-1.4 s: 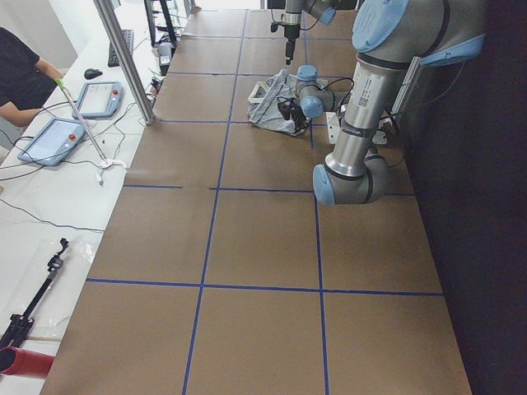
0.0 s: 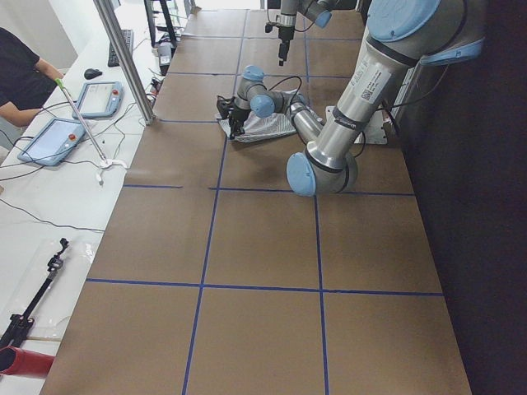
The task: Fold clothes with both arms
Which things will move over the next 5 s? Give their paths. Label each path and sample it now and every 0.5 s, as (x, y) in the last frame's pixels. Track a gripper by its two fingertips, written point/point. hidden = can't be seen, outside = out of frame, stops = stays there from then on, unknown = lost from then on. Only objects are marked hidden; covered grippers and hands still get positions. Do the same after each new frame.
striped shirt: (257, 120) (253, 122) (249, 125) (245, 127) stops
robot's left gripper: (233, 139)/(233, 139) (206, 135)/(206, 134) (195, 135)/(195, 134) (190, 142)/(189, 131) (203, 142)/(204, 126) (219, 133)/(221, 117) (223, 134)/(225, 119) (223, 134)/(226, 119) (224, 134)/(226, 119) stops
robot's right gripper: (282, 67)/(285, 63) (280, 69)/(283, 64) (278, 69)/(282, 64) (273, 72)/(276, 67) (265, 81)/(267, 73) (263, 97)/(264, 87) (279, 110)/(278, 98) (285, 116)/(284, 103) (288, 117)/(286, 104) (287, 115)/(286, 102) (280, 102)/(278, 89)

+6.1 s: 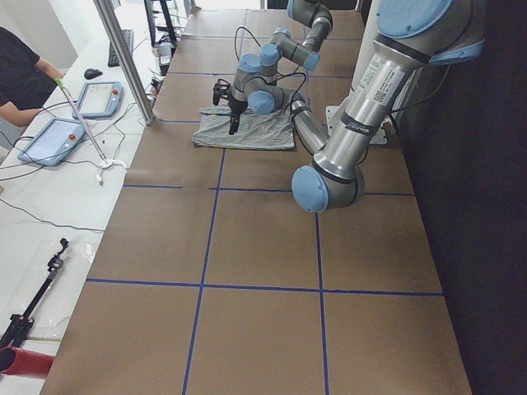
robot's right gripper: (271, 110)/(268, 96) (273, 113)/(270, 99) (268, 109)/(265, 95) (255, 83)/(252, 70) (239, 89)/(236, 75) (236, 111)/(232, 98) (243, 115)/(239, 102) (243, 113)/(238, 100) (235, 102)/(231, 88) (225, 79)/(221, 66) (216, 89)/(213, 75)

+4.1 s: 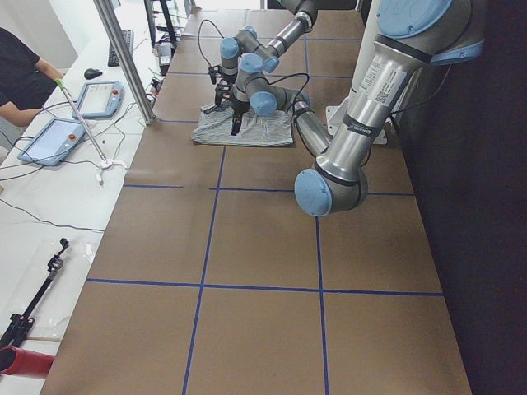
robot's right gripper: (234, 99)/(230, 85) (224, 78)/(220, 65) (216, 91)/(212, 77) (212, 108)/(209, 94) (214, 114)/(211, 99) (208, 107)/(205, 93) (197, 88)/(193, 74) (204, 88)/(202, 76) (214, 102)/(212, 89) (215, 103)/(212, 90) (214, 95)/(211, 83)

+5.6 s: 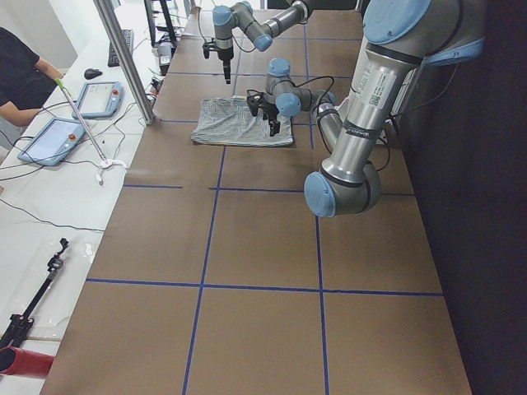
robot's left gripper: (271, 136)/(265, 121) (290, 143)/(281, 131) (293, 147)/(284, 137) (294, 148)/(286, 138) (291, 144)/(288, 141) (290, 140)/(290, 140) (289, 138)/(289, 138) stops
robot's right gripper: (230, 85)/(229, 74) (249, 79)/(251, 70) (252, 79)/(254, 70) (252, 79)/(254, 70) (252, 79)/(254, 71) (252, 80)/(255, 71) (263, 91)/(269, 82) (277, 104)/(287, 97) (281, 110)/(292, 102) (279, 111)/(290, 103) (277, 112)/(289, 104)

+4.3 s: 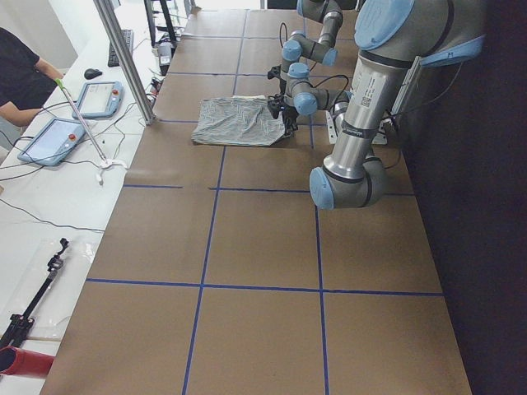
striped shirt: (241, 122) (241, 122) (241, 122) (242, 122) (244, 121) (253, 123) (261, 124) (265, 125) (261, 127) (256, 128) (252, 127)
robot's left gripper: (287, 135)/(287, 135) (287, 135)/(287, 135) (287, 135)/(287, 134) (287, 134)/(287, 134) (286, 135)/(286, 134) (292, 130)/(291, 130) (316, 128)/(315, 128) (311, 126)/(310, 125) (286, 132)/(286, 132) (277, 134)/(277, 133) (243, 143)/(241, 140)
robot's right gripper: (280, 111)/(291, 103) (277, 112)/(289, 103) (279, 113)/(290, 105) (281, 113)/(288, 108) (284, 111)/(285, 110) (285, 108)/(286, 107) (298, 104)/(298, 103) (299, 103)/(300, 103) (280, 107)/(281, 106) (265, 104)/(266, 104) (230, 108)/(231, 107)

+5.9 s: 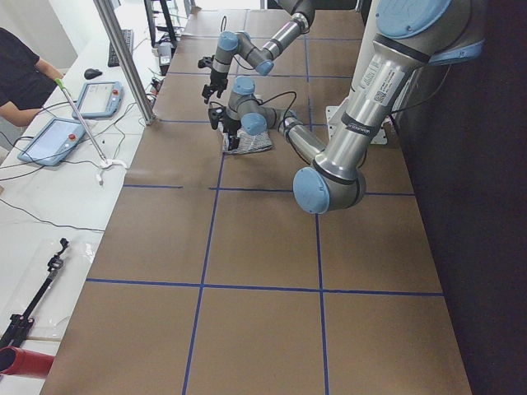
robot's left gripper: (230, 150)/(226, 134) (239, 145)/(234, 130) (237, 145)/(231, 129) (222, 146)/(218, 130) (195, 151)/(194, 135) (168, 159)/(171, 141) (130, 197)/(142, 178) (137, 232)/(156, 210) (175, 256)/(190, 231) (206, 287)/(218, 260) (226, 291)/(238, 264)
robot's right gripper: (207, 104)/(219, 99) (200, 89)/(210, 83) (197, 81)/(207, 75) (197, 79)/(207, 73) (197, 78)/(207, 72) (196, 61)/(202, 53) (210, 29)/(210, 21) (241, 5)/outside (262, 1)/outside stops

